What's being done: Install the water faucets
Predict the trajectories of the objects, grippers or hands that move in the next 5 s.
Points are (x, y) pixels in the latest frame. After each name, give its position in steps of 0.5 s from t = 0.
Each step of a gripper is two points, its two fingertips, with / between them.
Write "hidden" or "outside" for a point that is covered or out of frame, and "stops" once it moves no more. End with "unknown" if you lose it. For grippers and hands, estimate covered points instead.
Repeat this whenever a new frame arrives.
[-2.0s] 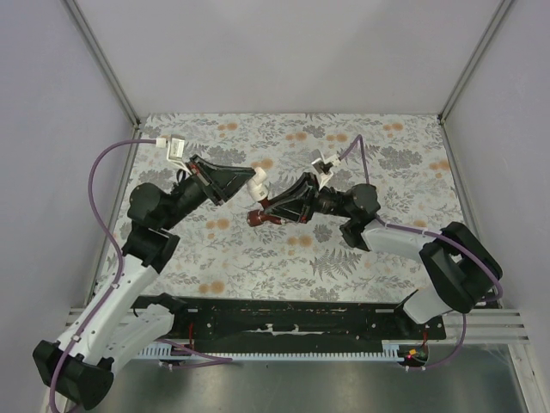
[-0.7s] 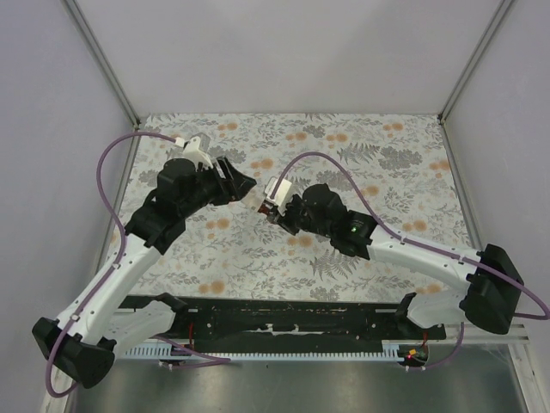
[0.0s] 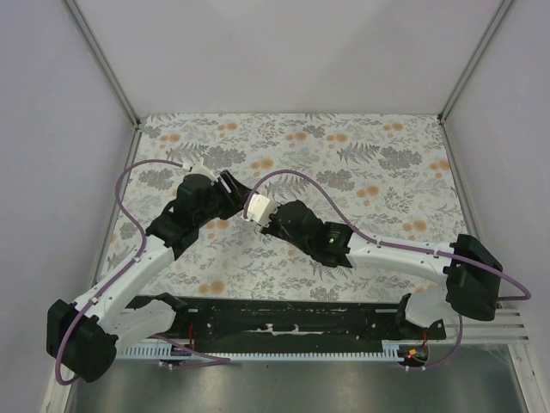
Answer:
brown faucet with chrome trim: hidden hidden (271, 214) (265, 215) (257, 215) (255, 215) (259, 214) (264, 213) (263, 212) (254, 209) (245, 207)
white pipe elbow fitting: hidden hidden (254, 190) (250, 189) (244, 187) (242, 185) (246, 183) (249, 182) (248, 179) (241, 178) (233, 176)
robot's left gripper: (244, 201)/(257, 193) (247, 201)/(255, 193) (249, 185)/(256, 184) (254, 179)/(259, 184) (245, 180)/(252, 185) (237, 180)/(246, 182) (234, 182)/(244, 183) (249, 175)/(256, 183) (252, 170)/(257, 179) (233, 167)/(243, 172) (230, 167)/(241, 169)
robot's right gripper: (270, 214)/(272, 210) (270, 215)/(272, 211) (269, 209)/(271, 206) (266, 211)/(266, 208) (273, 209)/(279, 191) (246, 218)/(259, 199) (249, 204)/(250, 202) (259, 208)/(259, 205) (265, 200)/(260, 197) (275, 182)/(277, 163) (258, 222)/(269, 187)

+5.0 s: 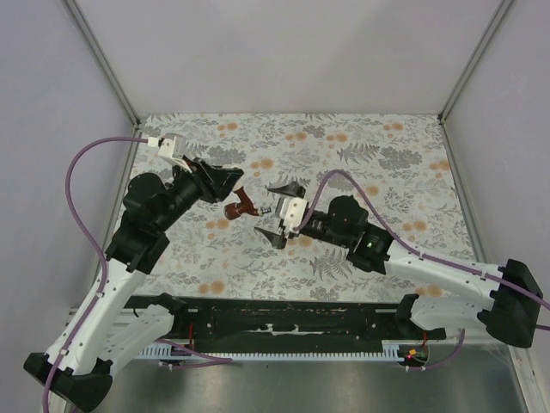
brown faucet with chrome trim: (244, 206) (242, 206) (240, 204) (244, 206) (261, 196) (276, 180) (282, 194) (284, 187) (283, 182) stops
white pipe elbow fitting: (233, 176) (233, 176) (232, 174) (235, 175) (239, 178) (255, 184) (292, 204) (295, 198) stops
robot's left gripper: (230, 167)/(241, 169) (229, 168)/(240, 169) (229, 165)/(240, 166) (230, 162)/(240, 162) (235, 179)/(239, 176) (234, 179)/(234, 179) (229, 184)/(237, 186) (242, 202)/(255, 212) (273, 214)/(289, 228) (288, 194)/(305, 211) (297, 196)/(307, 206)
robot's right gripper: (256, 225)/(267, 190) (235, 227)/(241, 202) (236, 209)/(245, 193) (248, 204)/(252, 197) (265, 213)/(268, 207) (283, 176)/(284, 178) (285, 179)/(287, 180) (288, 172)/(290, 173) (288, 163)/(290, 164) stops

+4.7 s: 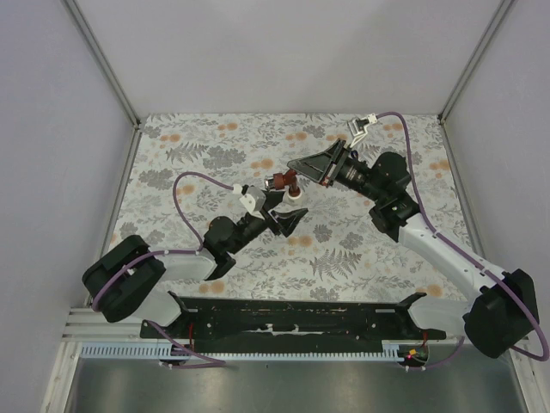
white pipe elbow fitting: (295, 196) (295, 199) (289, 203) (284, 207) (290, 208) (290, 199) (286, 198) (283, 199) (285, 208) stops
robot's left gripper: (292, 192)/(307, 208) (298, 195)/(307, 206) (281, 194)/(294, 203) (267, 197)/(277, 204) (268, 206)/(290, 226) (263, 213)/(282, 229) (278, 203)/(292, 223) (275, 198)/(290, 219) (277, 198)/(292, 221) (290, 201)/(295, 209) (283, 202)/(293, 208)
robot's right gripper: (290, 162)/(292, 164) (291, 162)/(292, 164) (302, 158)/(305, 159) (300, 164)/(304, 165) (298, 168)/(301, 169) (294, 167)/(297, 167) (287, 169)/(289, 169) (285, 171)/(287, 170) (285, 172)/(287, 172) (285, 173)/(287, 172) (293, 170)/(297, 170)

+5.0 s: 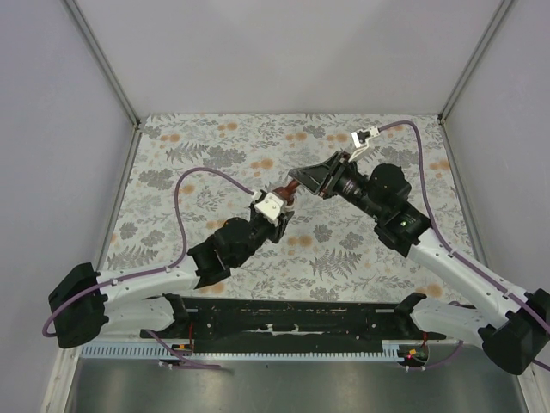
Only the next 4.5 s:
brown faucet with chrome trim: (286, 191) (267, 185) (279, 200) (288, 213) (286, 216) (278, 214) (297, 208) (319, 205) (327, 206) (327, 206)
white pipe elbow fitting: (288, 207) (264, 208) (270, 222) (273, 233) (271, 235) (267, 233) (281, 222) (296, 211) (302, 206) (302, 206)
robot's left gripper: (282, 202)/(292, 209) (263, 209)/(271, 215) (277, 234)/(282, 243) (277, 239)/(280, 248) (274, 239)/(277, 249) (262, 231)/(267, 241) (222, 195)/(246, 209) (191, 194)/(217, 196) (182, 195)/(209, 196) (161, 207)/(189, 205)
robot's right gripper: (293, 171)/(298, 171) (308, 195)/(327, 182) (309, 218)/(313, 183) (295, 229)/(291, 201) (287, 228)/(285, 212) (279, 217)/(280, 211) (306, 209)/(311, 209) (314, 195)/(323, 199) (362, 182)/(385, 191) (411, 181)/(445, 186)

